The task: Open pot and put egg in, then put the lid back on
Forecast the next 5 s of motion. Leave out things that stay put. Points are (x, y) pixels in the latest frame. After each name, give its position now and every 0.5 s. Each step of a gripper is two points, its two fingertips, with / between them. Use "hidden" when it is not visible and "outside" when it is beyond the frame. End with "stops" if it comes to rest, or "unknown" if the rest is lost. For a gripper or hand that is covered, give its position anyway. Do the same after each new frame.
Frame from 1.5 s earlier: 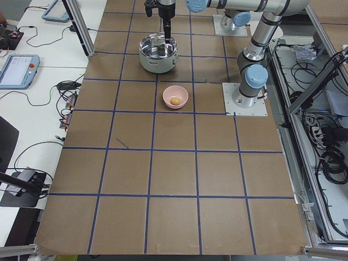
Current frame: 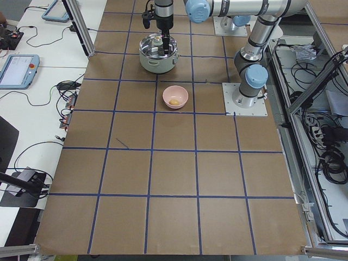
robot's left gripper: (167, 55)/(166, 44) (169, 65)/(169, 53) (173, 76)/(173, 63) (174, 87)/(173, 75) (174, 93)/(174, 82) (175, 96)/(175, 84) (175, 97)/(176, 85) (177, 98)/(178, 87) (177, 99)/(178, 87) (177, 100)/(178, 89) (176, 103)/(178, 92)
robot's right gripper: outside (161, 3)/outside (153, 11)/(155, 4) (146, 20)/(149, 13) (143, 29)/(147, 22) (145, 40)/(149, 34) (153, 46)/(156, 39) (156, 46)/(159, 39) (158, 44)/(160, 37) stops

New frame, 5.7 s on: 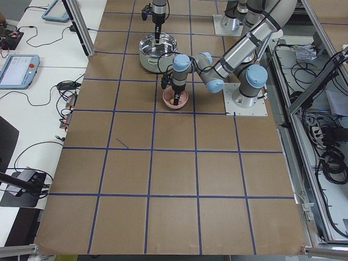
brown egg: (175, 101) (175, 101) (175, 101) (175, 101) (175, 101) (171, 96) (167, 90) (162, 75) (157, 55) (157, 49) (157, 52)
glass pot lid: (158, 45) (156, 29) (156, 21) (157, 14) (158, 6) stops
robot's left gripper: (176, 105)/(178, 93) (176, 104)/(178, 93) (176, 105)/(178, 94) (174, 105)/(177, 95) (175, 104)/(176, 98) (174, 103)/(175, 98) (168, 98)/(170, 92) (160, 80)/(161, 74) (156, 58)/(156, 53) (156, 52)/(156, 47) (158, 57)/(158, 53)
robot's right gripper: (158, 43)/(159, 39) (156, 31)/(157, 26) (156, 10)/(156, 5) (158, 3)/outside (158, 4)/outside (159, 4)/(158, 0) stops

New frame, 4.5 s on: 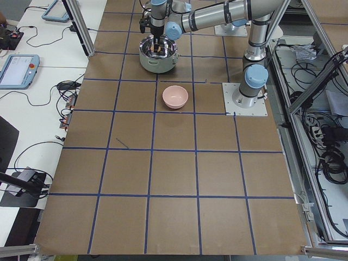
robot's left gripper: (156, 52)/(156, 47) (158, 57)/(158, 53) (158, 58)/(158, 53) (159, 59)/(159, 53) (155, 52)/(155, 43) (159, 53)/(159, 43) (164, 48)/(164, 37) (166, 43)/(166, 32) (167, 43)/(167, 32) (166, 42)/(168, 31) (162, 43)/(165, 32)

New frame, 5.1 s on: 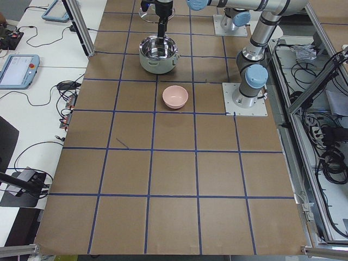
glass pot lid: (157, 11) (156, 21) (156, 30) (157, 35) (158, 41) (158, 45) stops
robot's right gripper: (158, 10)/(158, 6) (157, 12)/(157, 9) (157, 33)/(158, 28) (158, 39)/(159, 34) (158, 42)/(158, 38) (159, 44)/(159, 39) (160, 45)/(160, 40) (160, 45)/(160, 38) (160, 45)/(161, 37) (164, 47)/(165, 39) (164, 47)/(164, 39)

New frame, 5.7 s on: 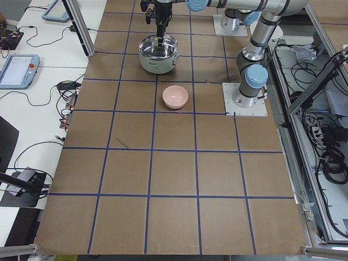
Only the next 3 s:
robot's right gripper: (160, 47)/(161, 39) (154, 38)/(156, 32) (148, 15)/(151, 11) (155, 0)/outside outside stops

